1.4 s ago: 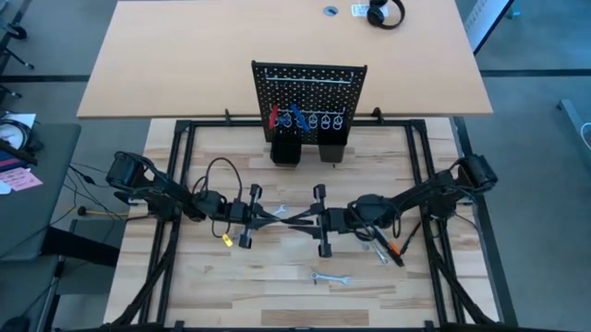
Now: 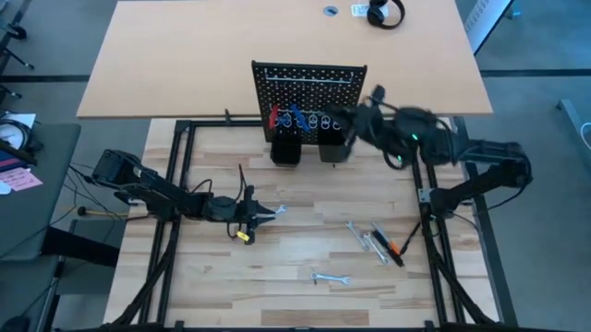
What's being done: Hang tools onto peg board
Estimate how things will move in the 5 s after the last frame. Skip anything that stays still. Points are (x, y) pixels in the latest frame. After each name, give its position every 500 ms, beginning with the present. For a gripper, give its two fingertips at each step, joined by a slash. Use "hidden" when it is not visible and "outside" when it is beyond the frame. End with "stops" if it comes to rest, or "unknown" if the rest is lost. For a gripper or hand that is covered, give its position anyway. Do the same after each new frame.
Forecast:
robot's left gripper: (275, 214)/(276, 219) (275, 214)/(276, 218) (275, 215)/(275, 219) (275, 214)/(275, 218) (275, 214)/(275, 218) (275, 214)/(275, 218) (275, 214)/(275, 218) (275, 217)/(275, 221) (273, 203)/(274, 207) (272, 202)/(273, 206) (268, 216)/(269, 220)
robot's right gripper: (326, 108)/(328, 105) (311, 99)/(312, 97) (317, 101)/(318, 98) (315, 100)/(316, 97) (304, 106)/(305, 104) (305, 109)/(309, 101) (326, 118)/(330, 105) (336, 202)/(335, 192) (315, 245)/(313, 234) (297, 243)/(296, 233) (295, 242)/(295, 231)

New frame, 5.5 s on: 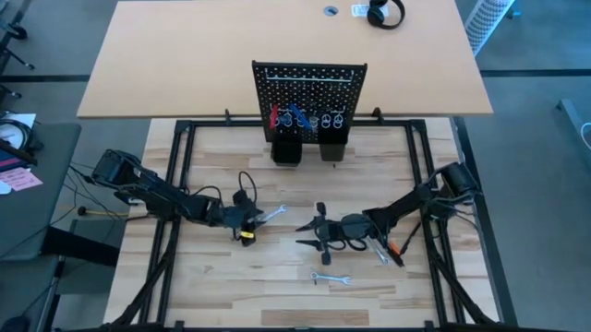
silver combination wrench: (272, 215) (272, 215) (274, 214) (277, 214) (278, 214) (279, 215) hidden hidden hidden (240, 213) (240, 213)
robot's left gripper: (263, 214)/(265, 222) (262, 216)/(263, 223) (269, 221)/(270, 224) (271, 211)/(271, 211) (265, 222)/(266, 223) (268, 225)/(270, 235) (265, 229)/(266, 231) (267, 224)/(268, 225) (269, 214)/(270, 217) (270, 217)/(271, 221) (273, 221)/(274, 225)
robot's right gripper: (296, 241)/(295, 231) (295, 241)/(295, 231) (296, 241)/(295, 231) (297, 242)/(296, 232) (296, 240)/(295, 230) (296, 239)/(295, 229) (297, 243)/(296, 233) (304, 236)/(305, 226) (346, 196)/(352, 189) (353, 191)/(359, 185) (351, 194)/(352, 193)

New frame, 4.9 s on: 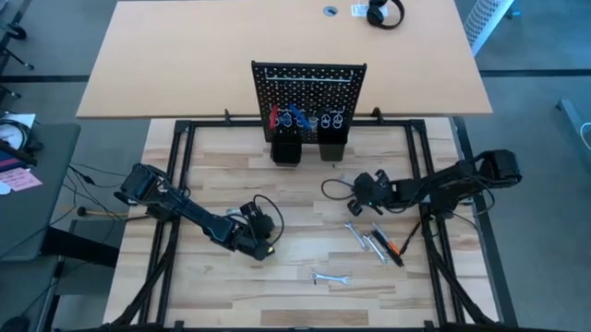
silver combination wrench: (240, 213) (240, 213) (240, 212) (242, 211) (245, 210) (246, 210) (242, 205) (237, 199) hidden hidden (258, 207)
small silver wrench: (345, 183) (325, 209) (316, 218) stops
robot's left gripper: (273, 221)/(274, 224) (274, 221)/(276, 224) (264, 216)/(265, 219) (232, 204)/(233, 213) (230, 206)/(230, 216) (228, 213)/(228, 216) (237, 214)/(237, 216) (244, 212)/(244, 212) (231, 201)/(239, 209) (236, 205)/(241, 213) (249, 215)/(249, 215)
robot's right gripper: (355, 193)/(356, 191) (338, 197)/(338, 197) (328, 212)/(329, 208) (322, 221)/(323, 216) (321, 222)/(322, 217) (320, 223)/(322, 218) (318, 227)/(318, 222) (313, 229)/(313, 224) stops

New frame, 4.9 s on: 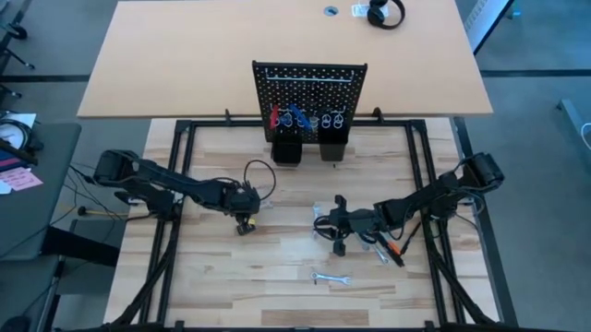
silver combination wrench: (258, 207) hidden hidden (272, 223) stops
robot's left gripper: (249, 214)/(249, 214) (264, 223)/(264, 223) (267, 224)/(267, 224) (264, 224)/(264, 224) (264, 225)/(264, 225) (261, 223)/(262, 227) (256, 223)/(257, 232) (254, 227)/(257, 238) (251, 228)/(253, 238) (252, 231)/(252, 232) (260, 226)/(260, 226)

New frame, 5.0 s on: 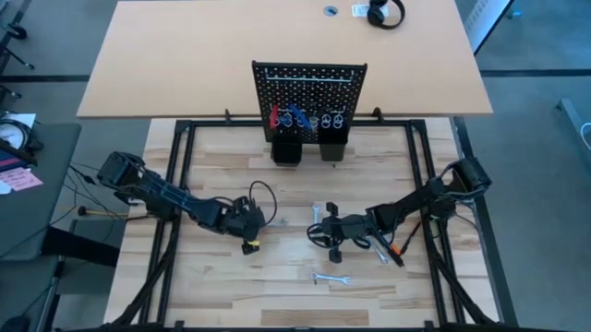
silver combination wrench: (272, 226) (272, 226) (272, 227) (272, 227) (272, 227) (274, 229) (277, 235) (280, 240) (283, 240) (285, 237) (288, 235)
robot's left gripper: (260, 226)/(260, 226) (259, 226)/(259, 226) (258, 227)/(258, 233) (254, 226)/(253, 233) (253, 230)/(253, 234) (256, 229)/(256, 229) (263, 226)/(263, 226) (278, 242)/(278, 242) (278, 257)/(278, 257) (279, 255)/(279, 255) (275, 238)/(275, 242)
robot's right gripper: (309, 238)/(308, 233) (308, 238)/(308, 233) (308, 238)/(308, 233) (308, 238)/(308, 233) (308, 238)/(308, 233) (309, 238)/(308, 233) (303, 235)/(303, 229) (283, 241)/(283, 229) (281, 256)/(276, 247) (278, 256)/(277, 254) (276, 244)/(276, 242)

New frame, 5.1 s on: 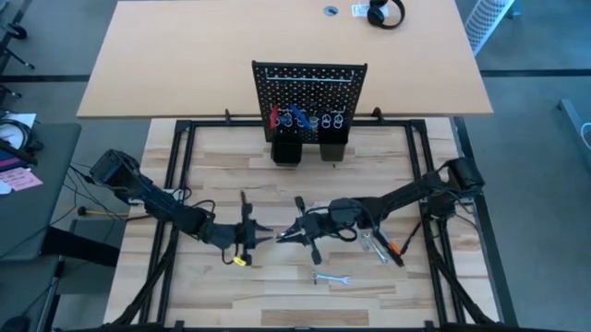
silver combination wrench: (288, 234) (288, 227) (288, 222) (287, 222) (286, 221) (285, 216) (286, 179) (285, 110) (280, 92) (274, 88) (275, 86)
robot's left gripper: (273, 231)/(273, 236) (281, 221)/(280, 233) (290, 220)/(289, 233) (290, 225)/(290, 226) (290, 223)/(290, 227) (290, 226)/(290, 226) (293, 183)/(293, 183) (290, 114)/(290, 114) (280, 100)/(280, 100) stops
robot's right gripper: (277, 240)/(277, 239) (278, 228)/(278, 227) (278, 226)/(278, 224) (278, 224)/(278, 222) (278, 224)/(278, 222) (278, 225)/(278, 220) (302, 227)/(302, 216) (304, 243)/(303, 233) stops

